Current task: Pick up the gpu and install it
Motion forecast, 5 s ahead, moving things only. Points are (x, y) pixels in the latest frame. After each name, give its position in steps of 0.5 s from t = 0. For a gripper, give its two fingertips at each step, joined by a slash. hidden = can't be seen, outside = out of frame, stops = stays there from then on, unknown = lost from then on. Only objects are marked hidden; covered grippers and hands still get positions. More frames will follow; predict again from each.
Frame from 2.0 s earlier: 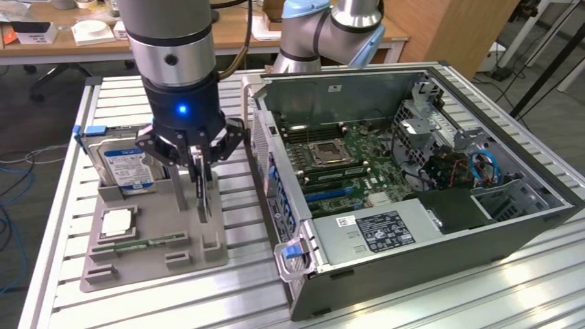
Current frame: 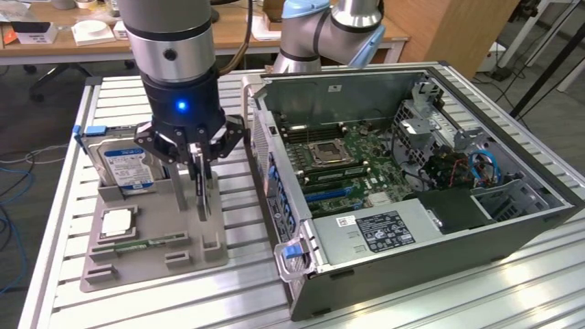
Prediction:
graphics card: (201, 182) (201, 181) (200, 180) (200, 179) (200, 177) (200, 175) (199, 173) (199, 172) (198, 170) (198, 166) (197, 164)
gripper: (207, 176)/(196, 177) (207, 175)/(196, 176) (207, 175)/(196, 176) (207, 173)/(195, 174) (207, 171)/(195, 172) (207, 169)/(194, 170) (206, 167)/(194, 168) (206, 165)/(194, 166) (206, 164)/(193, 165) (205, 160)/(193, 161) (205, 158)/(192, 159)

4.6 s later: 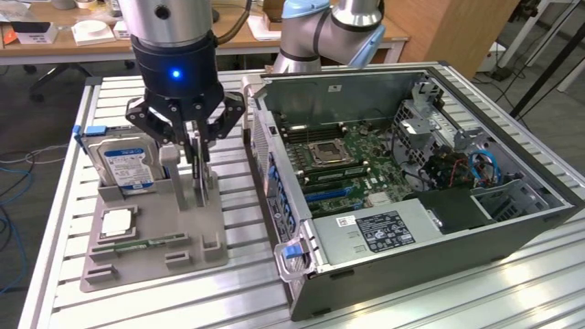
graphics card: (197, 165) (197, 164) (197, 162) (197, 161) (197, 159) (197, 158) (197, 157) (196, 156) (196, 154) stops
gripper: (205, 159)/(193, 161) (205, 158)/(192, 159) (205, 156)/(192, 157) (204, 154)/(192, 156) (204, 153)/(192, 155) (204, 153)/(191, 154) (204, 152)/(191, 153) (204, 151)/(191, 152) (204, 149)/(191, 150) stops

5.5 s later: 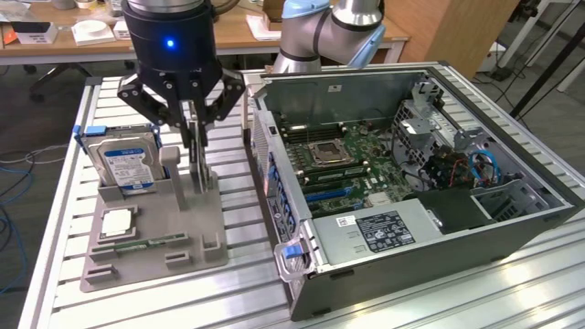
graphics card: (196, 149) (195, 147) (195, 145) (195, 143) (194, 141) (194, 138) (193, 135) (193, 132) (193, 130) stops
gripper: (203, 144)/(190, 145) (203, 142)/(189, 143) (202, 140)/(189, 141) (202, 138)/(189, 140) (202, 136)/(188, 138) (201, 134)/(188, 135) (201, 132)/(187, 133) (201, 130)/(187, 131) (201, 127)/(187, 128) stops

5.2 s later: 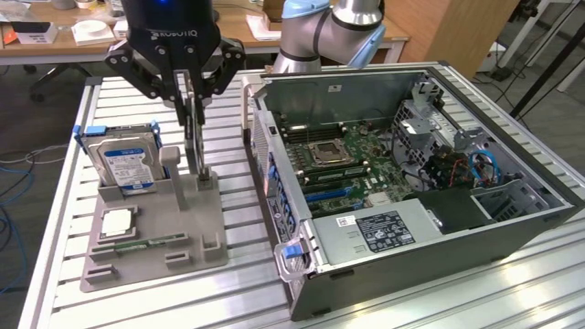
graphics card: (192, 125) (192, 125) (192, 124) (193, 124) (193, 123) (194, 123) (195, 122) (198, 122) (201, 122) (204, 122) (206, 121)
gripper: (200, 122)/(186, 123) (200, 121)/(185, 122) (200, 121)/(185, 122) (200, 120)/(186, 122) (201, 120)/(187, 121) (202, 120)/(188, 121) (203, 120)/(189, 121) (205, 120)/(191, 121) (208, 120)/(194, 121) (211, 119)/(197, 120) (214, 119)/(200, 120)

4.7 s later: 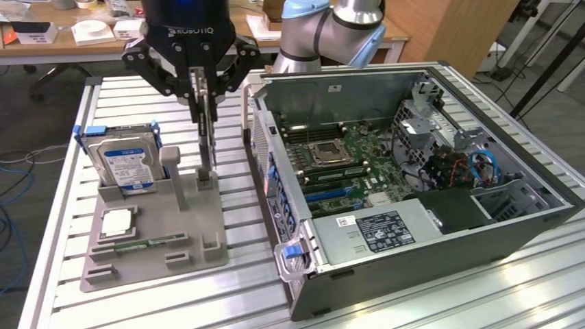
graphics card: (205, 122) (207, 121) (210, 120) (212, 120) stops

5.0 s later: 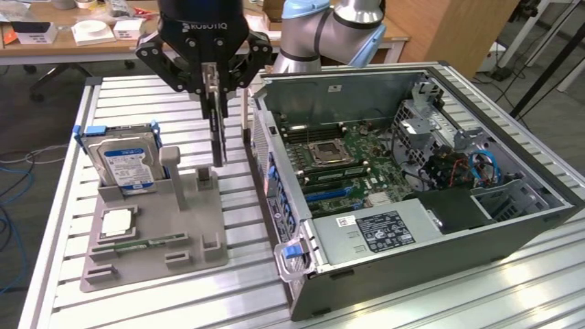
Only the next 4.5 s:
graphics card: (216, 117) (217, 117) (219, 117) (221, 116) (223, 116) (226, 116) (228, 116) (229, 115) stops
gripper: (222, 116)/(209, 117) (224, 116)/(210, 116) (226, 115)/(212, 116) (228, 115)/(214, 116) (230, 115)/(216, 116) (232, 115)/(218, 116) (234, 115)/(220, 115) (236, 114)/(222, 115) stops

